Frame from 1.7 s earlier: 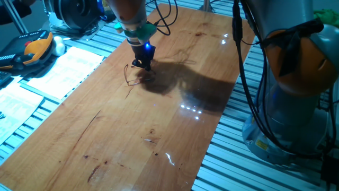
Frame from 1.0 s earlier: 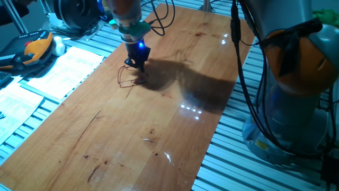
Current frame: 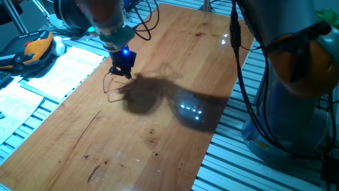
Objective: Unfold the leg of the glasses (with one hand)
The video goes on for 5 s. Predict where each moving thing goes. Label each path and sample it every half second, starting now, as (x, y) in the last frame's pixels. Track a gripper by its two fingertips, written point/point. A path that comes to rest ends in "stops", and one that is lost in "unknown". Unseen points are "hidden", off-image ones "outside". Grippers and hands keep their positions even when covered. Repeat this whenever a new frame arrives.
thin-framed eyeglasses: (119, 84) (118, 84) (118, 84) (118, 86) (115, 93) (115, 103) (116, 107) (117, 109) (117, 110) (117, 108) (118, 106)
gripper: (128, 77)/(128, 76) (130, 71)/(131, 71) (130, 72)/(130, 72) (127, 77)/(127, 77) (124, 84)/(125, 84) (123, 94)/(123, 94) stops

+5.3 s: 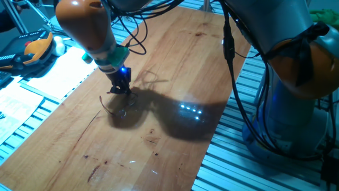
thin-framed eyeglasses: (119, 105) (120, 101) (120, 100) (121, 99) (121, 99) (121, 99) (121, 99) (121, 99) (121, 99) (121, 97) (123, 94)
gripper: (127, 93)/(127, 92) (128, 88)/(128, 88) (130, 86)/(130, 86) (130, 86)/(130, 85) (128, 88)/(132, 83) (124, 88)/(130, 82) (124, 87)/(125, 87) (124, 85)/(124, 85) (125, 85)/(125, 85) (124, 87)/(124, 87) (126, 83)/(126, 83)

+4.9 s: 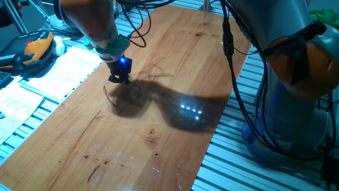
gripper: (126, 82)/(126, 82) (127, 83)/(127, 83) (129, 78)/(129, 78) (136, 69)/(136, 69) (141, 66)/(141, 66) stops

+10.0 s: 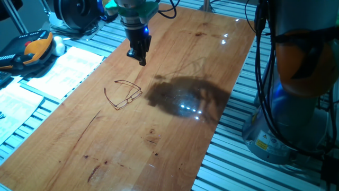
gripper: (142, 64)/(142, 64) (142, 64)/(142, 64) (142, 64)/(142, 64) (141, 69)/(141, 69) (142, 73)/(142, 73) (142, 69)/(142, 69) (141, 66)/(141, 66) stops

